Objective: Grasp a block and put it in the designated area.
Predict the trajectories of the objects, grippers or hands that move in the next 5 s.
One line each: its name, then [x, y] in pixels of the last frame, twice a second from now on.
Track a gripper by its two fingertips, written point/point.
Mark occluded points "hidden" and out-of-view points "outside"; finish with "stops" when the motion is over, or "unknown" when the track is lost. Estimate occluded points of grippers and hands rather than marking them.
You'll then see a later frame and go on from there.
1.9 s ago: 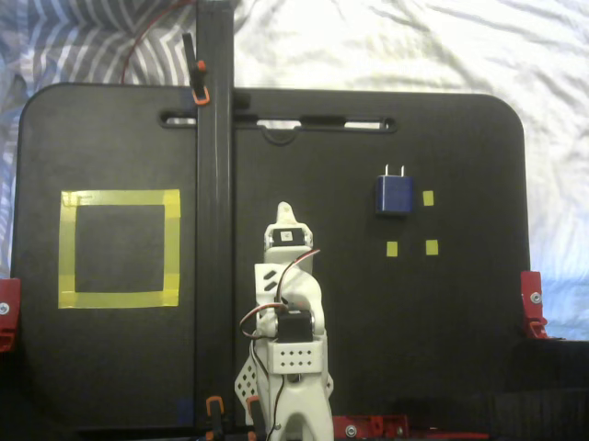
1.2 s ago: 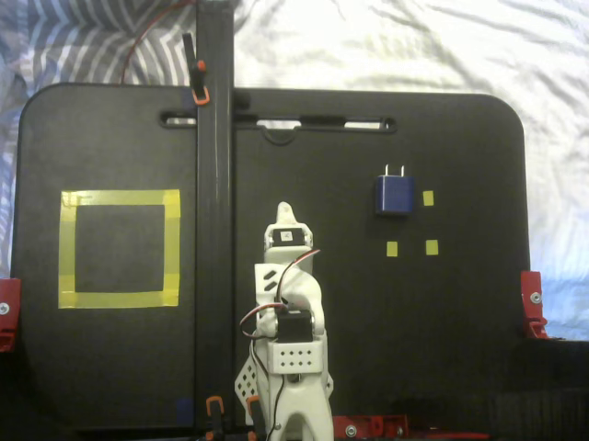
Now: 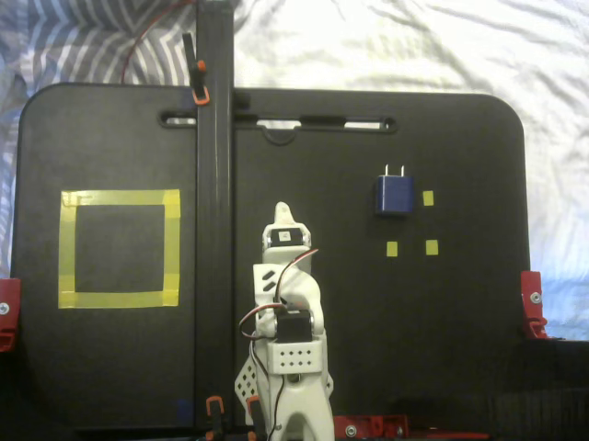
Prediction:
white robot gripper: [282, 203]/[282, 207] [287, 202]/[287, 206] [296, 192]/[297, 196] [309, 168]/[312, 171] [338, 181]/[343, 183] [375, 190]/[381, 191] [405, 195]/[412, 197] [414, 201]/[424, 203] [385, 190]/[421, 201] [371, 192]/[418, 198] [360, 197]/[414, 196]

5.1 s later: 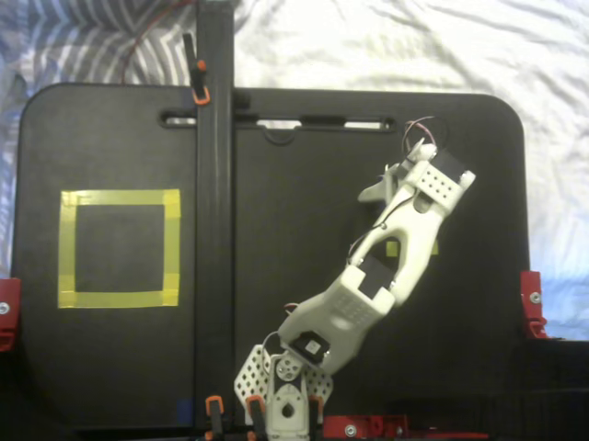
blue wall charger block: [394, 193] [394, 193] [394, 193] [391, 190] [378, 181] hidden hidden hidden hidden hidden [129, 243]
white robot gripper: [358, 198]/[413, 196] [358, 198]/[412, 196] [372, 198]/[412, 196] [369, 195]/[410, 193] [355, 186]/[397, 183] [306, 160]/[349, 166] [228, 163]/[271, 161] [172, 196]/[211, 183] [131, 228]/[166, 208] [115, 249]/[147, 225] [112, 255]/[144, 231]

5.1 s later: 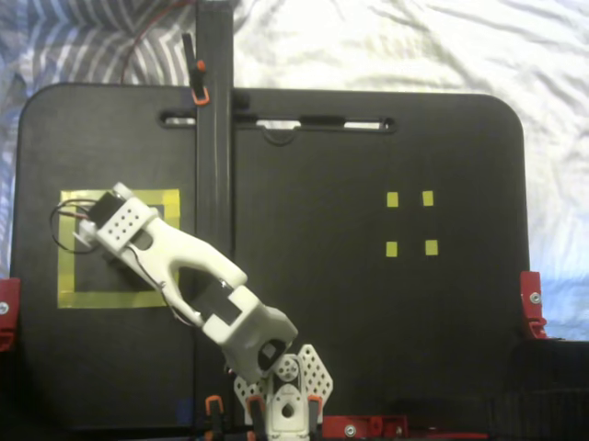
white robot gripper: [112, 255]/[144, 232] [111, 257]/[144, 232] [105, 256]/[145, 230] [98, 255]/[145, 229] [92, 255]/[141, 229] [99, 239]/[144, 217] [139, 201]/[165, 187] [183, 158]/[193, 152] [245, 97]/[250, 97] [277, 73]/[278, 76] [285, 96]/[285, 100]

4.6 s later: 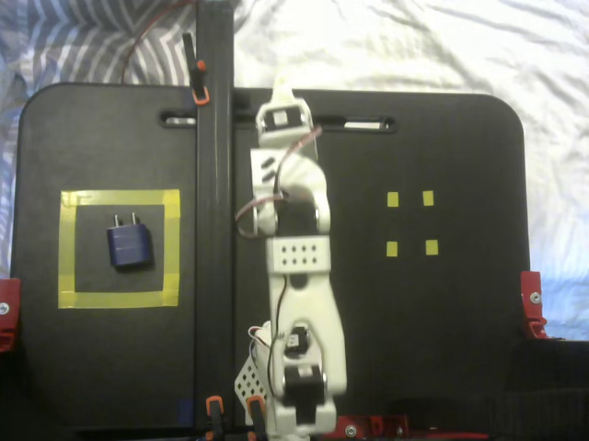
white robot gripper: [281, 71]/[282, 74] [286, 103]/[286, 107] [290, 135]/[290, 138] [288, 162]/[288, 166] [286, 177]/[286, 181] [286, 191]/[286, 195] [286, 203]/[286, 207] stops

